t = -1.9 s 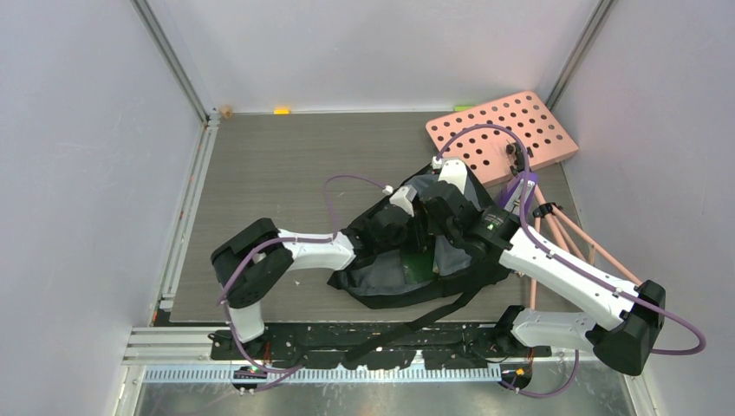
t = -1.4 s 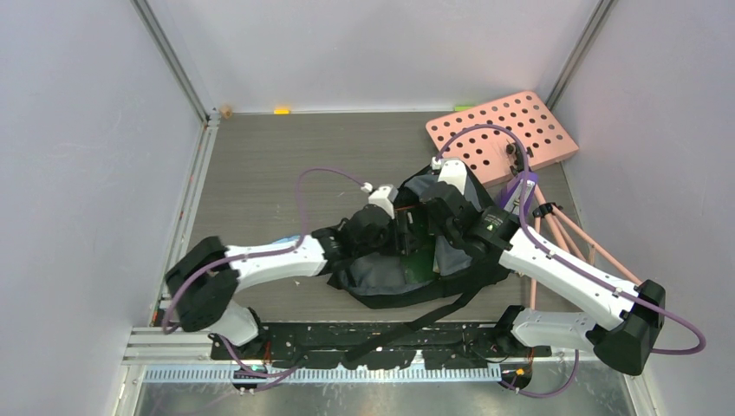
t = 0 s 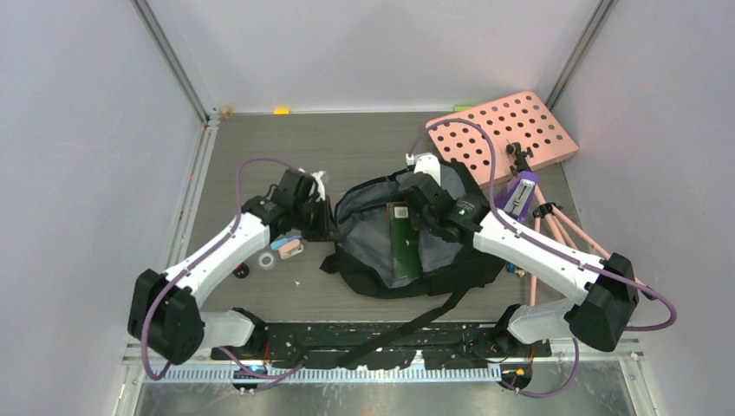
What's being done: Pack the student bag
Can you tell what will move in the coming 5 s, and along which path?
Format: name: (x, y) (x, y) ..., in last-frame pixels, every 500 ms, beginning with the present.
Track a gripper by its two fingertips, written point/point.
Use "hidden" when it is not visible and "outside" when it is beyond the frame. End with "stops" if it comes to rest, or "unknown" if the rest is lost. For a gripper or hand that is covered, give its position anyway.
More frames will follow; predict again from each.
robot's left gripper: (341, 240)/(342, 239) (332, 227)/(333, 226) (330, 227)/(330, 227) (329, 228)/(330, 228) (329, 229)/(330, 229) (325, 229)/(327, 229) (280, 203)/(305, 207) (380, 248)/(398, 262) (411, 262)/(424, 271) (415, 266)/(426, 272) (419, 270)/(431, 278)
robot's right gripper: (417, 213)/(420, 212) (425, 178)/(454, 176) (445, 210)/(466, 215) (445, 210)/(445, 210) (408, 206)/(408, 206) (349, 222)/(352, 221) (362, 204)/(387, 199) (443, 194)/(471, 199) (453, 197)/(482, 202) stops

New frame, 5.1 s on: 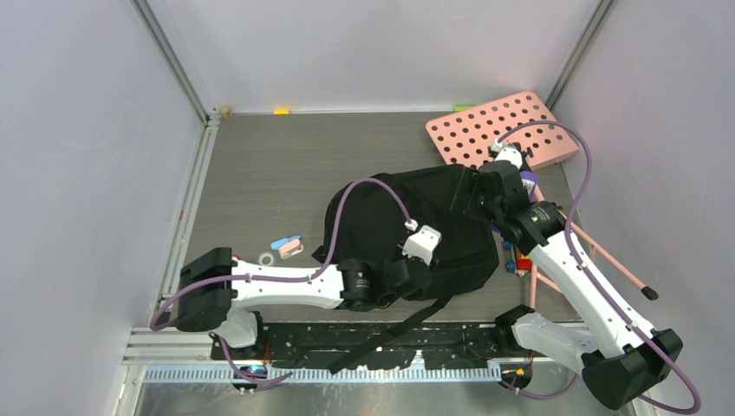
black backpack: (410, 231) (410, 231) (410, 231) (410, 231) (409, 231) (406, 228) (401, 225) (397, 222) stops
robot's left gripper: (416, 269)/(429, 277) (414, 271)/(424, 277) (419, 271)/(420, 272) (416, 272)/(416, 272) (406, 272)/(406, 272) (389, 270)/(390, 270) (372, 263)/(372, 263) (359, 257)/(360, 257) (359, 248)/(359, 248) (363, 241)/(364, 241) (358, 240)/(358, 241)
robot's right gripper: (454, 200)/(482, 205) (453, 202)/(481, 207) (456, 207)/(485, 213) (468, 224)/(484, 229) (473, 232)/(473, 232) (475, 230)/(475, 230) (471, 229)/(471, 229) (467, 230)/(467, 230) (455, 220)/(476, 224) (398, 238)/(416, 228) (369, 264)/(382, 250)

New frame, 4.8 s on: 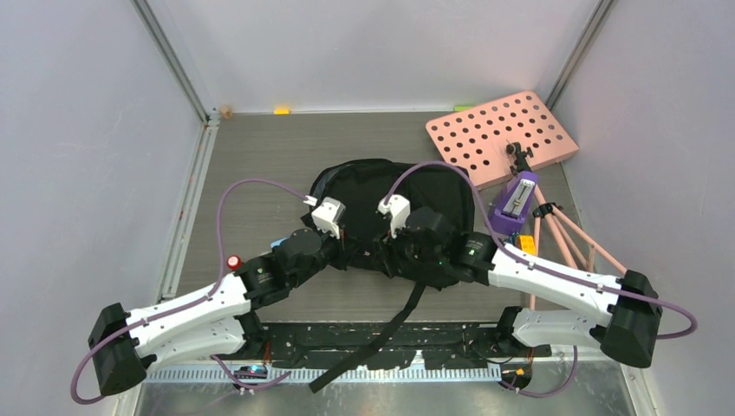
robot's left gripper: (359, 240)/(360, 240) (356, 238)/(357, 238) (355, 236)/(356, 236) (348, 230)/(348, 230) (343, 228)/(343, 228) (337, 234)/(338, 235) (311, 245)/(329, 248) (319, 239)/(332, 236) (325, 235)/(335, 232) (327, 238)/(335, 236) (332, 239)/(337, 238)
robot's right gripper: (373, 263)/(388, 248) (370, 259)/(378, 250) (373, 255)/(373, 255) (373, 257)/(373, 256) (373, 254)/(373, 254) (374, 266)/(387, 254) stops

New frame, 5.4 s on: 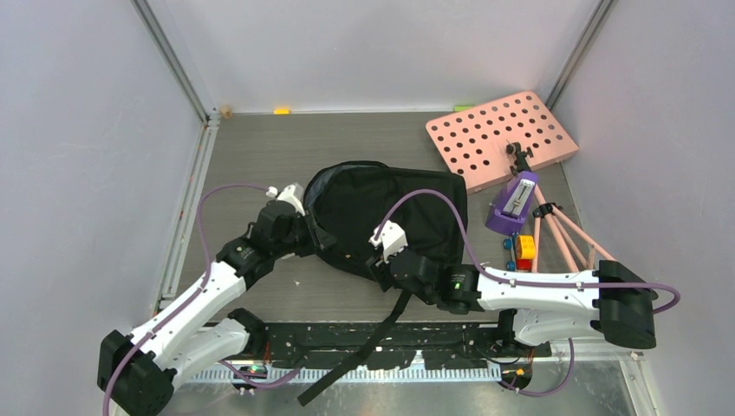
robot's left gripper: (329, 240)/(336, 239) (329, 243)/(335, 242) (335, 246)/(336, 245) (333, 242)/(333, 242) (331, 239)/(332, 239) (326, 237)/(327, 237) (319, 230)/(319, 230) (310, 217)/(310, 217) (301, 230)/(315, 228) (295, 237)/(314, 230) (305, 238)/(318, 232)
robot's right gripper: (373, 267)/(392, 250) (373, 267)/(392, 250) (370, 268)/(389, 250) (359, 269)/(377, 248) (346, 267)/(363, 245) (348, 255)/(349, 254) (345, 258)/(345, 257) (346, 272)/(356, 260) (342, 250)/(362, 233) (328, 246)/(343, 237) (328, 253)/(338, 247)

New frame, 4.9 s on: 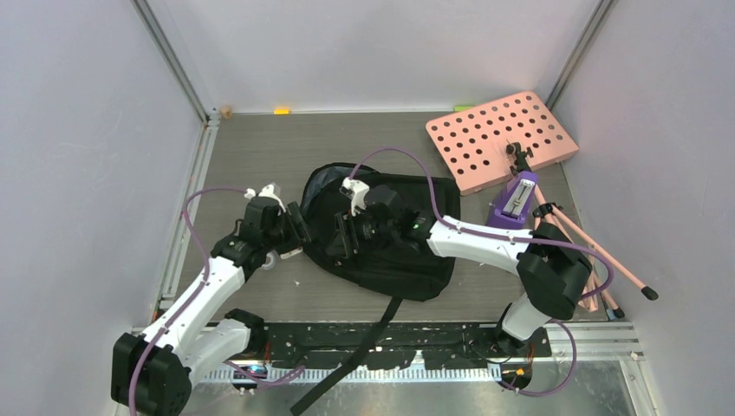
robot's left gripper: (301, 239)/(317, 232) (313, 234)/(313, 234) (314, 233)/(314, 233) (314, 233)/(315, 232) (318, 231)/(318, 230) (318, 232)/(318, 232) (309, 231)/(316, 229) (293, 223)/(315, 221) (306, 242)/(320, 238) (288, 243)/(303, 235) (284, 244)/(298, 236)
robot's right gripper: (328, 252)/(340, 245) (331, 253)/(331, 253) (337, 267)/(337, 267) (348, 269)/(348, 269) (331, 251)/(331, 251) (312, 243)/(312, 243) (297, 265)/(307, 251) (313, 245)/(330, 223) (339, 243)/(356, 227) (321, 245)/(333, 238) (312, 245)/(318, 242)

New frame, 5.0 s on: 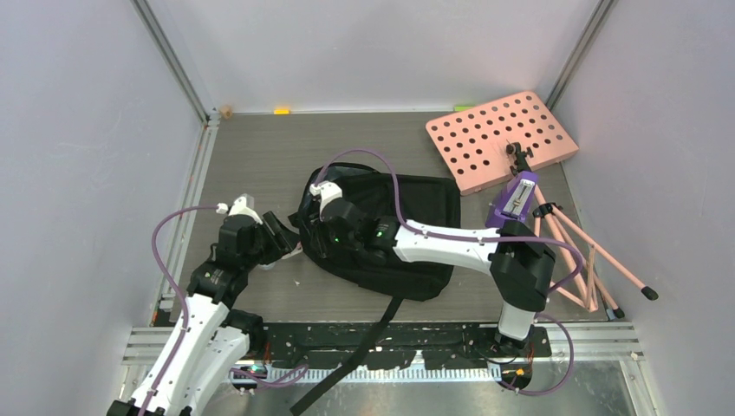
robot's left gripper: (284, 244)/(298, 236) (284, 244)/(298, 236) (286, 242)/(299, 235) (300, 237)/(310, 232) (307, 246)/(313, 242) (311, 247)/(315, 242) (313, 243)/(314, 243) (312, 243)/(312, 243) (313, 240)/(313, 240) (307, 231)/(308, 231) (296, 213)/(296, 213)
robot's right gripper: (313, 245)/(318, 242) (313, 247)/(316, 245) (312, 248)/(312, 248) (314, 251)/(314, 251) (313, 251)/(313, 251) (313, 252)/(313, 252) (313, 252)/(322, 245) (327, 260)/(341, 244) (329, 262)/(337, 251) (333, 256)/(333, 255) (340, 264)/(340, 263)

